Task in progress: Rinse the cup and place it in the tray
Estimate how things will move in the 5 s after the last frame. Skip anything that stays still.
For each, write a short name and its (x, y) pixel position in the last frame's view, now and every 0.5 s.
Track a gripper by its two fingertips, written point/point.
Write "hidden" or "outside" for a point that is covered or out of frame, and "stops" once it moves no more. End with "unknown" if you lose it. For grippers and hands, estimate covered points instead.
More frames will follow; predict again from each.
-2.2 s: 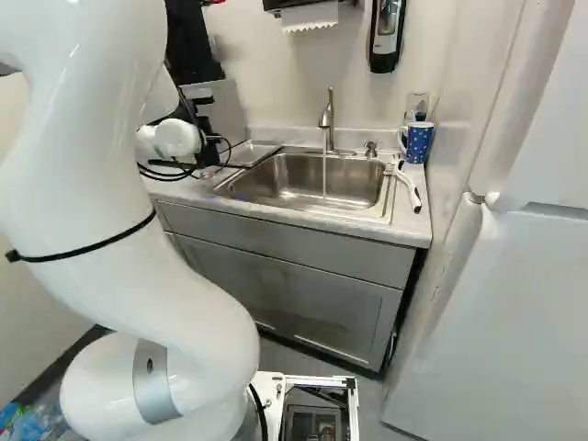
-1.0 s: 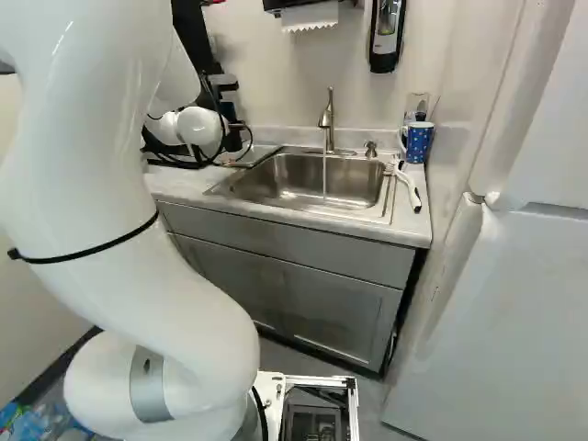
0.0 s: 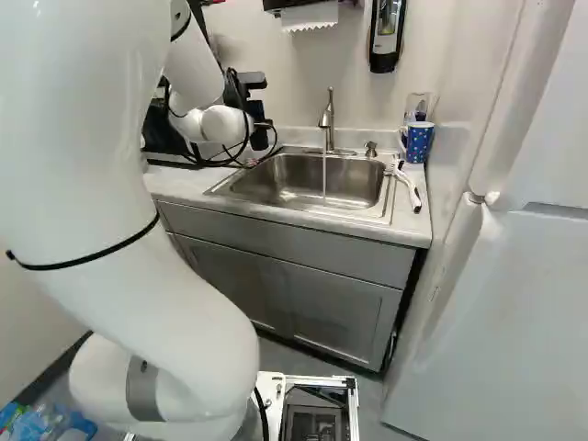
dark plastic cup: (256, 126) (266, 133) (271, 143) (281, 153) (294, 162) (308, 166) (318, 167) (323, 167) stops
robot gripper: (245, 121)/(270, 122) (255, 128)/(280, 130) (260, 138)/(284, 140) (270, 149)/(295, 150) (283, 158)/(308, 160) (297, 162)/(322, 164) (307, 164)/(332, 166) (312, 164)/(338, 166) stops

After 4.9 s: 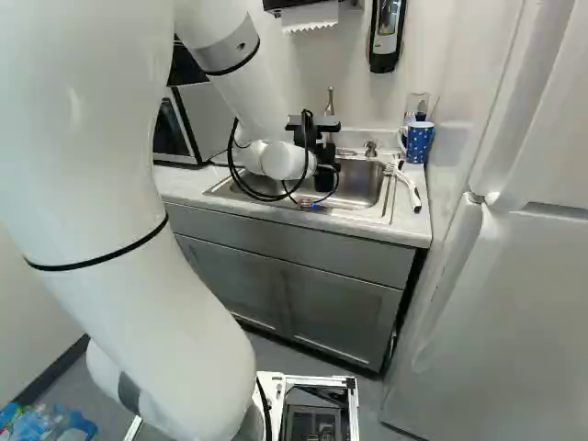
dark plastic cup: (323, 167) (323, 167) (323, 167) (323, 167) (323, 167) (323, 167) (323, 167) (323, 167) (323, 167) (320, 167) (310, 166)
robot gripper: (312, 164)/(338, 166) (312, 164)/(338, 166) (312, 164)/(338, 166) (312, 164)/(338, 166) (312, 164)/(338, 166) (312, 164)/(338, 166) (312, 164)/(338, 166) (312, 164)/(338, 166) (312, 164)/(338, 166) (309, 164)/(334, 166) (298, 163)/(324, 165)

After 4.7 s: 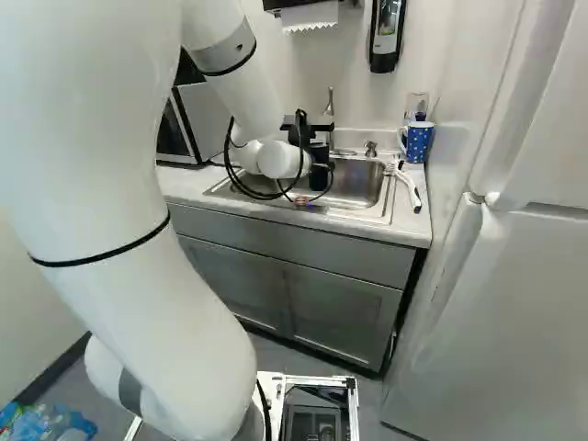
dark plastic cup: (318, 167) (304, 166) (290, 165) (282, 158) (279, 148) (277, 141) (275, 134) (274, 128) (273, 124) stops
robot gripper: (307, 164)/(333, 165) (293, 162)/(318, 164) (278, 161)/(303, 163) (271, 153)/(296, 155) (269, 144)/(294, 145) (267, 136)/(293, 138) (264, 129)/(291, 131) (263, 123)/(289, 124) (262, 120)/(288, 121) (261, 116)/(288, 119) (264, 113)/(288, 124)

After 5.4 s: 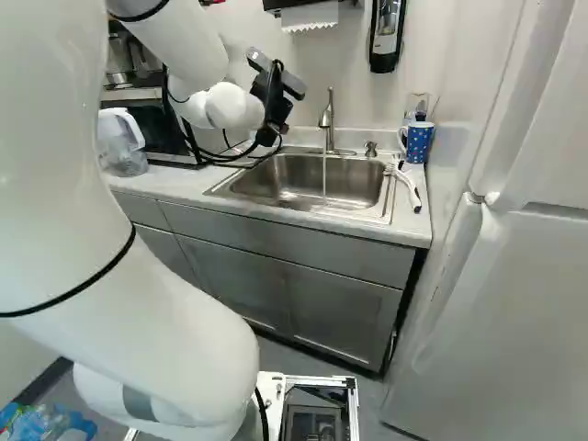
robot gripper: (266, 110)/(287, 128) (271, 108)/(284, 130) (274, 105)/(282, 131) (277, 105)/(279, 131) (280, 104)/(276, 130) (281, 104)/(275, 130) (282, 105)/(274, 130) (282, 105)/(274, 130) (281, 104)/(275, 130) (279, 104)/(278, 131) (276, 105)/(280, 131)

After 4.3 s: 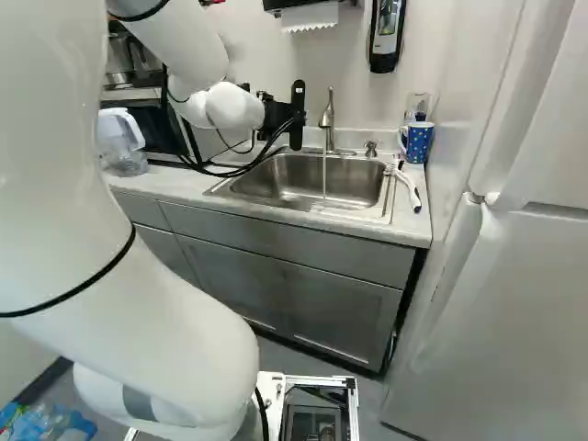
dark plastic cup: (278, 117) (278, 118) (277, 119) (276, 120) (275, 121) (274, 121) (273, 121) (272, 121) (269, 120) (261, 118) (253, 120)
robot gripper: (280, 104)/(277, 130) (277, 105)/(279, 131) (274, 105)/(282, 131) (270, 107)/(284, 130) (266, 110)/(287, 128) (264, 114)/(288, 123) (262, 116)/(288, 119) (261, 116)/(287, 118) (258, 115)/(285, 116) (250, 114)/(277, 115) (242, 115)/(268, 116)

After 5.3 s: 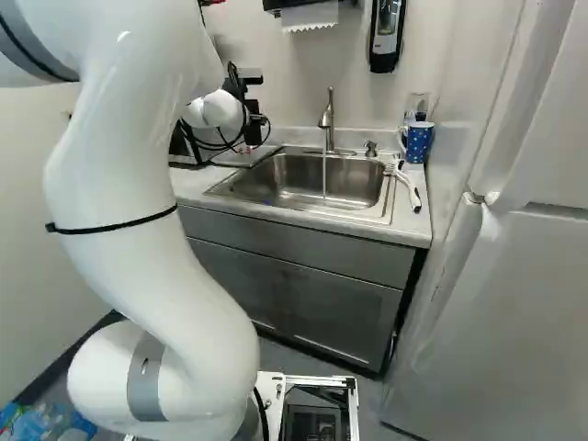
dark plastic cup: (250, 122) (249, 131) (248, 137) (246, 139) stops
robot gripper: (239, 118)/(265, 118) (238, 126)/(263, 127) (233, 131)/(265, 132) (227, 131)/(270, 133) (225, 126)/(270, 129) (222, 117)/(269, 119) (220, 108)/(268, 110) (218, 98)/(266, 100) (222, 92)/(270, 95) (234, 92)/(282, 94) (246, 90)/(295, 92)

